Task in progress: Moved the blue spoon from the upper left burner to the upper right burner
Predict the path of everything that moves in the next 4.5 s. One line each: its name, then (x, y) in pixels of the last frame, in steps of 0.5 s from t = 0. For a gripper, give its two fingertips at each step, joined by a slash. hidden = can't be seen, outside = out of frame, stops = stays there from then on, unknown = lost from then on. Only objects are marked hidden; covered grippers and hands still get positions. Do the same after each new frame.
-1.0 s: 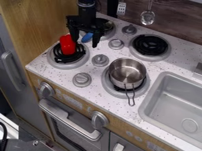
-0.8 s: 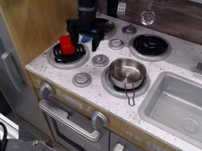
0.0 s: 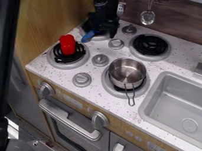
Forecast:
blue-handled spoon: (97, 31) (97, 31) (97, 31) (97, 31) (97, 31) (106, 35) (123, 38) (140, 39) (149, 40) (148, 40)
black robot gripper: (95, 34)/(112, 38) (85, 29)/(99, 33) (78, 34)/(92, 39) (78, 40)/(92, 44) (81, 42)/(92, 45) (91, 45)/(100, 48) (107, 47)/(116, 50) (123, 48)/(132, 52) (133, 48)/(142, 53) (131, 47)/(143, 52)

